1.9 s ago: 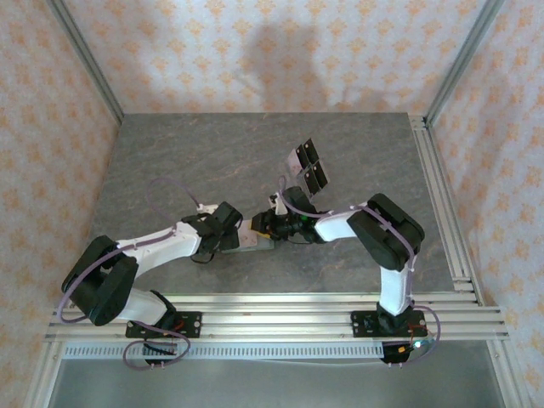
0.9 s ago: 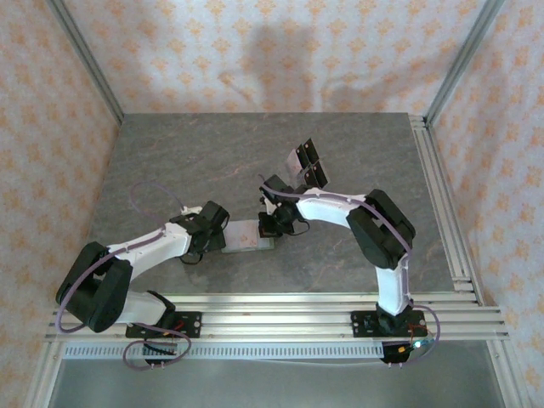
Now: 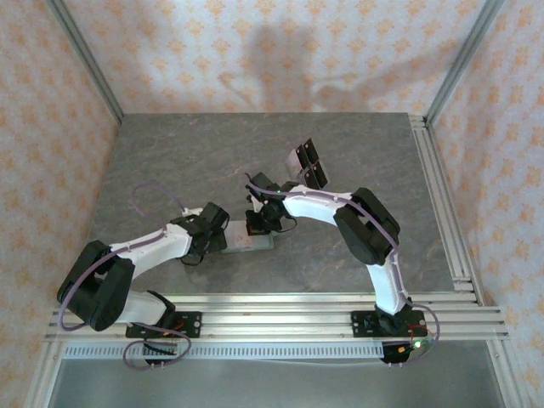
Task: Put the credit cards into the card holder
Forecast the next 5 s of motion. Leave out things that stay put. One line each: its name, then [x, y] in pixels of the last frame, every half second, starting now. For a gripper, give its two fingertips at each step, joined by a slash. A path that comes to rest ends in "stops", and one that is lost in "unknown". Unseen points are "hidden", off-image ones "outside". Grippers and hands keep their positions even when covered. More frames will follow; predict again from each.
green card holder: [247, 235] [247, 235] [247, 235] [246, 235] [245, 235] [243, 234] [249, 235] [254, 235] [262, 239] stops
pink patterned credit card: [241, 235] [239, 235] [238, 235] [237, 235] [234, 235] [231, 235] [237, 235] [242, 236] [250, 240] stops
robot's right gripper: [251, 234]/[251, 234] [249, 231]/[250, 231] [254, 228]/[255, 228] [253, 232]/[253, 232] [248, 232]/[248, 232] [242, 230]/[242, 230] [241, 232]/[244, 231] [258, 231]/[260, 230] [270, 235]/[272, 235] [263, 235]/[264, 235] [264, 240]/[265, 240]

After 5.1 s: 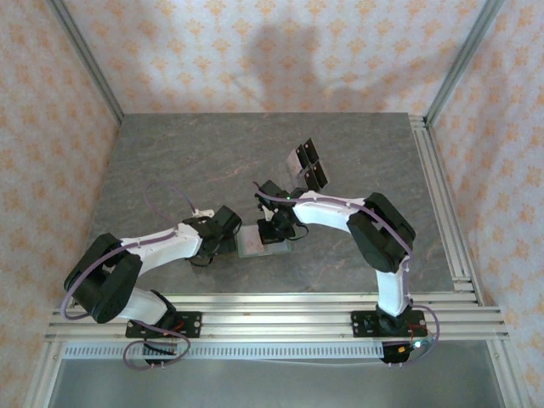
robot's left gripper: [195, 248]/[225, 242] [196, 248]/[226, 242] [197, 248]/[226, 242] [196, 248]/[225, 242] [193, 247]/[223, 241] [194, 246]/[224, 240] [194, 245]/[224, 239] [195, 242]/[225, 236] [194, 234]/[224, 229] stops
robot's right gripper: [265, 242]/[266, 242] [266, 243]/[267, 243] [259, 245]/[260, 245] [256, 243]/[260, 243] [267, 231]/[278, 229] [273, 238]/[284, 236] [278, 231]/[288, 228] [279, 229]/[289, 226] [275, 221]/[286, 218] [273, 227]/[284, 224] [271, 231]/[282, 227]

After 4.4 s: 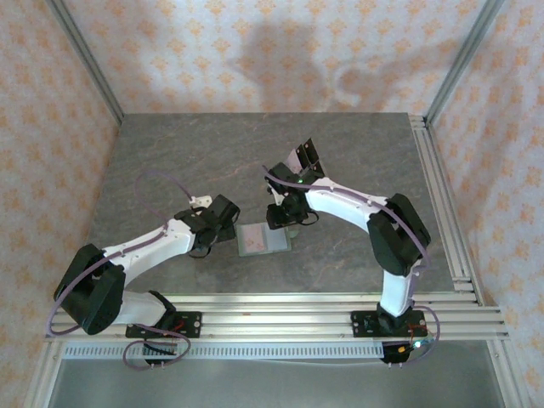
robot's left gripper: [192, 234]/[223, 227] [195, 234]/[225, 228] [195, 235]/[226, 229] [195, 236]/[226, 229] [196, 236]/[226, 229] [196, 236]/[226, 229] [196, 239]/[226, 233] [197, 244]/[227, 238] [206, 246]/[236, 240] [218, 246]/[246, 241] [225, 250]/[253, 247]
robot's right gripper: [274, 225]/[284, 222] [271, 230]/[281, 227] [272, 232]/[282, 228] [272, 230]/[282, 226] [272, 229]/[282, 225] [273, 231]/[283, 227] [264, 232]/[274, 230] [258, 234]/[267, 233] [253, 236]/[262, 235] stops

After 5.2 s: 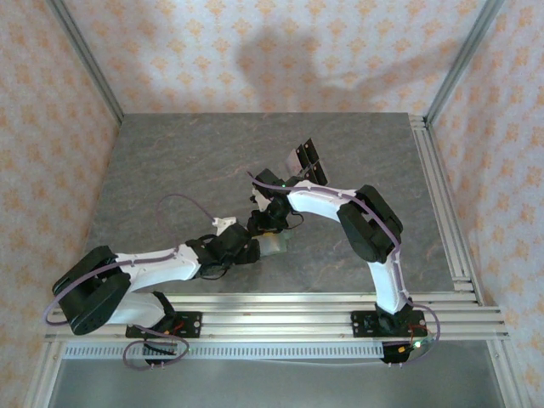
robot's left gripper: [225, 249]/[253, 247] [224, 249]/[253, 247] [224, 249]/[253, 247] [221, 247]/[250, 243] [200, 244]/[229, 236] [202, 245]/[233, 239] [210, 234]/[240, 229] stops
robot's right gripper: [253, 236]/[262, 235] [254, 222]/[265, 222] [258, 229]/[269, 230] [245, 230]/[256, 231] [232, 234]/[242, 235] [257, 175]/[268, 176] [290, 160]/[299, 158] [294, 164]/[301, 161] [292, 166]/[298, 164] stops

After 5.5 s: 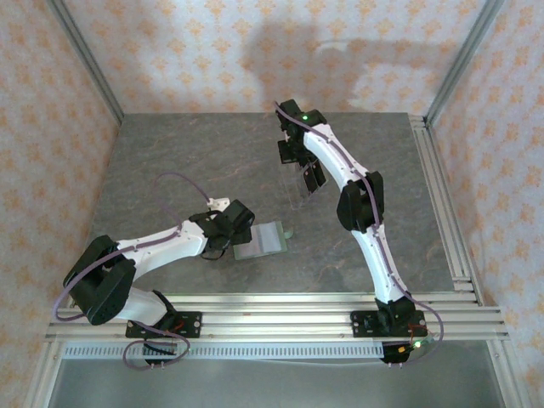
pink patterned credit card: [293, 160] [286, 190] [278, 219] [264, 231] [265, 234] [261, 235] [258, 236] [257, 237] stops
robot's left gripper: [211, 234]/[241, 230] [210, 233]/[241, 231] [213, 241]/[243, 241] [211, 244]/[242, 243] [210, 245]/[241, 243] [210, 246]/[240, 244] [207, 246]/[237, 244] [202, 247]/[233, 244] stops
robot's right gripper: [292, 160]/[292, 160] [289, 152]/[289, 152] [282, 223]/[282, 223] [268, 235]/[268, 235] [268, 239]/[268, 239] [265, 239]/[265, 239] [263, 240]/[263, 240] [262, 243]/[262, 243] stops

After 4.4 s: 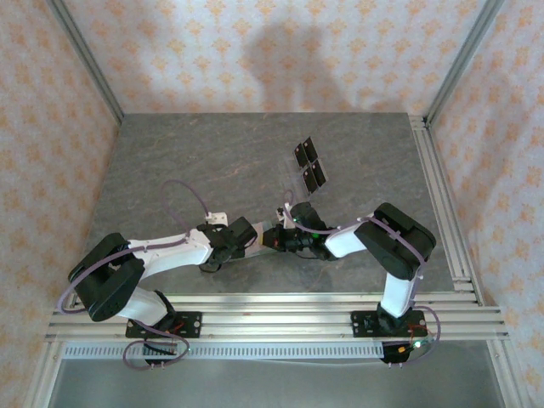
robot's right gripper: [260, 241]/[260, 241] [259, 241]/[259, 241] [259, 235]/[259, 235] [259, 239]/[259, 239] [258, 238]/[258, 238] [257, 240]/[257, 240] [256, 242]/[256, 242] [254, 243]/[254, 243] [251, 244]/[251, 244] [248, 241]/[254, 244] [252, 240]/[261, 242]

